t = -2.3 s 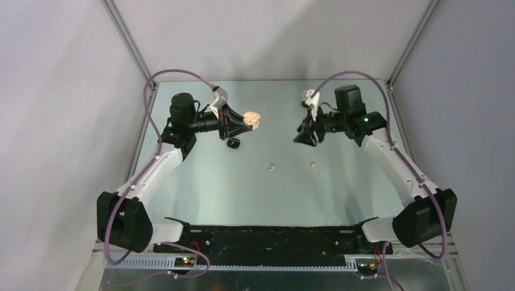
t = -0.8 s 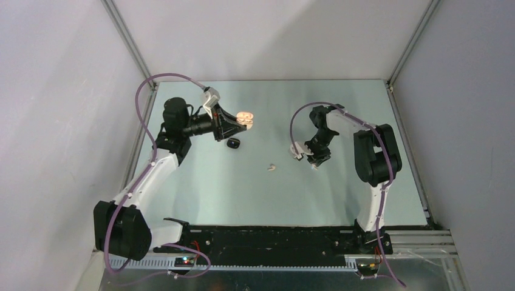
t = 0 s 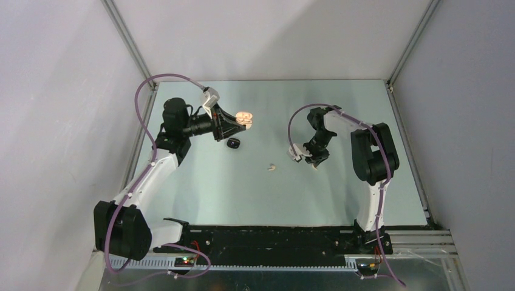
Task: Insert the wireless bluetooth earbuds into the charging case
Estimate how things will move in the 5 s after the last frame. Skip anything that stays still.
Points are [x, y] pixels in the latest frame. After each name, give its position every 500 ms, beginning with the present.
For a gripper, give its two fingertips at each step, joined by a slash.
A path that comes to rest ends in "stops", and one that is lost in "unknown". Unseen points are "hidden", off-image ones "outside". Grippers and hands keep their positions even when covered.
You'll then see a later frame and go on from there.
cream charging case: [244, 120] [244, 120] [243, 116] [259, 107] [267, 107] stops
white earbud: [314, 166] [314, 168] hidden hidden [272, 107] hidden hidden hidden hidden hidden hidden
robot's left gripper: [244, 124]/[245, 126] [244, 124]/[245, 126] [244, 120]/[246, 123] [262, 111]/[263, 114] [269, 115]/[270, 117] [271, 117]/[273, 120] [272, 118]/[273, 121] [272, 118]/[273, 121] [271, 118]/[273, 121] [271, 117]/[273, 120] [271, 112]/[273, 115]
robot's right gripper: [315, 166]/[312, 163] [313, 168]/[312, 166] [307, 144]/[306, 141] [280, 108]/[281, 105] [273, 108]/[274, 105] [271, 111]/[272, 108] [270, 112]/[271, 108] [268, 112]/[269, 108] stops

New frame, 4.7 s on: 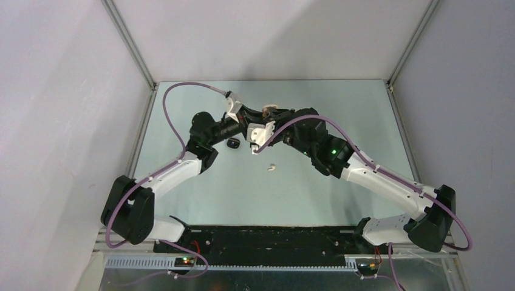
cream charging case: [270, 110] [270, 106] [270, 102] [270, 102] [266, 98] [267, 101] [267, 103] [267, 104] [266, 104] [235, 102] [226, 112]
white earbud: hidden [268, 106] [269, 103] [269, 103] [268, 101] [269, 103] [269, 105] [269, 106] [268, 106] [237, 103] [228, 113]
robot's left gripper: [271, 116]/[273, 119] [271, 111]/[273, 114] [270, 107]/[272, 110] [271, 107]/[273, 111] [267, 102]/[269, 105] [269, 105]/[271, 109] [269, 107]/[271, 111] [269, 109]/[271, 113] [268, 108]/[270, 112] [238, 106]/[240, 109] [224, 120]/[227, 123]
robot's right gripper: [267, 112]/[268, 109] [266, 110]/[267, 107] [265, 107]/[266, 104] [266, 111]/[266, 106] [268, 134]/[267, 116] [265, 127]/[267, 112] [265, 126]/[266, 113] [266, 121]/[268, 107] [269, 126]/[272, 110] [282, 141]/[284, 129] [274, 164]/[277, 158]

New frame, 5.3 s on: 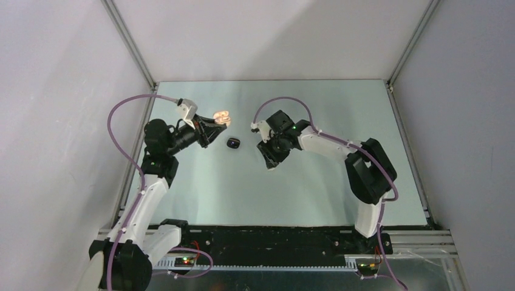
cream charging case: [222, 118] [220, 119] [220, 121] [220, 122] [223, 124] [235, 124] [257, 121] stops
white earbud: [224, 120] [223, 121] [222, 123] [223, 123] [226, 126] [238, 126] [259, 123] stops
white earbud: [272, 167] [272, 167] [272, 167] [273, 167] [274, 158] [274, 153] hidden [268, 117] [266, 118] stops
robot's left gripper: [223, 123]/[226, 125] [221, 123]/[224, 125] [221, 126]/[223, 128] [221, 126]/[223, 128] [221, 128]/[224, 130] [236, 129]/[238, 131] [258, 126]/[258, 128] stops
robot's right gripper: [269, 166]/[274, 161] [269, 164]/[275, 161] [274, 167]/[280, 166] [273, 167]/[277, 166] [274, 165]/[274, 165] [283, 126]/[283, 126] [274, 121]/[274, 121] [269, 116]/[269, 116] [267, 119]/[267, 119] stops

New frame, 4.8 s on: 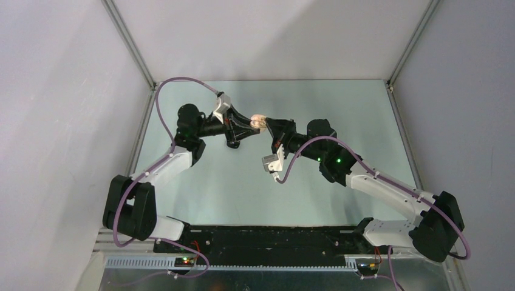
robot's right gripper: [265, 121]/[265, 121] [265, 122]/[265, 122] [267, 127]/[265, 123] [271, 136]/[266, 127] [268, 118]/[271, 98] [271, 126]/[274, 109] [268, 130]/[271, 114] [267, 130]/[270, 115] [264, 131]/[268, 117] [264, 128]/[267, 115] [260, 138]/[261, 123]

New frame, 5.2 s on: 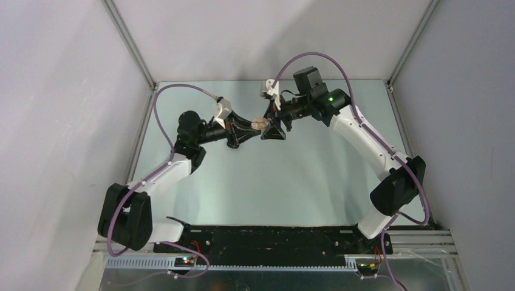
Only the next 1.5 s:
cream charging case: [260, 124] [259, 130] [261, 141] [262, 149]
robot's left gripper: [260, 127]/[261, 130] [259, 131]/[261, 133] [262, 144]/[264, 144] [256, 149]/[271, 146]
robot's right gripper: [261, 138]/[261, 122] [272, 133]/[278, 117] [293, 142]/[305, 122] [295, 143]/[307, 124]

